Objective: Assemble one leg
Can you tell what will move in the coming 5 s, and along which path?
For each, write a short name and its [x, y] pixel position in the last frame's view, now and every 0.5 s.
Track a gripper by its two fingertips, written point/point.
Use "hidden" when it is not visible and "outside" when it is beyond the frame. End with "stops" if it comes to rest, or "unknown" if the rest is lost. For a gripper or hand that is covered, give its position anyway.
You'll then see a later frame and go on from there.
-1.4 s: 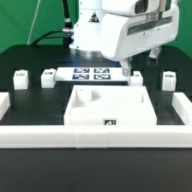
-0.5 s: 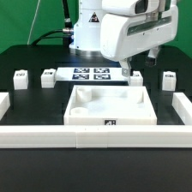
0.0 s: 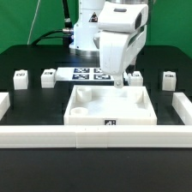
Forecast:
white square tabletop: [110, 107] [110, 107] [110, 107] [110, 107] [109, 108] [117, 109] [133, 110] [142, 111] [143, 112] stops
gripper: [121, 85]/[129, 74] [118, 90]/[124, 79] [118, 101]/[118, 90] [118, 98]/[118, 94] [118, 96]/[118, 95] [118, 96]/[118, 95] [138, 98]/[137, 97] [144, 100]/[143, 98] [144, 100]/[143, 98] [145, 105]/[141, 94] [144, 98]/[141, 87]

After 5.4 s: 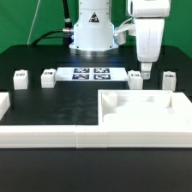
gripper: [146, 78]/[144, 70] [142, 78]/[148, 71] [140, 76]/[162, 71] [141, 76]/[169, 73] [148, 74]/[175, 74] [145, 74]/[172, 74] [146, 69]/[173, 69] [151, 70]/[178, 71] [159, 78]/[186, 78] [157, 76]/[183, 76] [158, 79]/[182, 79]

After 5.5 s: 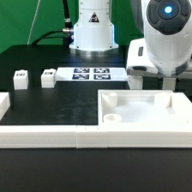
white table leg with tags: [169, 81] [171, 74] [172, 68] [169, 62] [170, 62] [175, 63] [174, 65] [170, 69] [167, 70] [170, 78] [174, 87]
gripper: [164, 79]/[176, 79] [164, 79]/[176, 79] [166, 62]/[179, 62] [161, 70]/[174, 69] [162, 57]/[176, 56] [164, 62]/[179, 60] [168, 59]/[182, 57] [159, 68]/[174, 66] [158, 69]/[173, 68] [164, 81]/[180, 80] [172, 88]/[188, 86]

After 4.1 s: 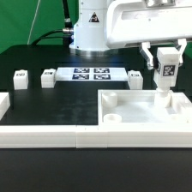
white table leg with tags: [167, 71] [171, 80] [175, 89] [179, 99] stops
gripper: [158, 69]/[173, 67] [166, 84]/[182, 82] [172, 88]/[188, 86] [169, 97]/[185, 95] [164, 99]/[189, 96] [159, 99]/outside [162, 89]/outside [162, 93]/outside [162, 94]/outside [169, 93]/[186, 91] [169, 93]/[187, 92]

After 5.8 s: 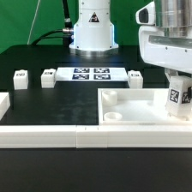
gripper: [180, 92]/[190, 96] [171, 90]/outside [163, 94]/outside [164, 95]/outside [173, 95]/[189, 94] [173, 95]/[190, 95] [175, 94]/[190, 97] [177, 94]/[189, 98] [167, 90]/outside [165, 92]/outside [168, 94]/outside

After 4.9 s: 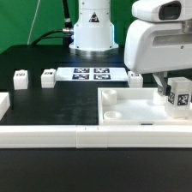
gripper: [165, 94]/outside [174, 93]/[190, 91] [170, 93]/[188, 94] [170, 91]/[183, 96] [173, 91]/[179, 96] [168, 89]/[189, 100] [164, 91]/outside [164, 92]/outside [166, 94]/outside [173, 93]/[190, 93] [170, 92]/[188, 94]

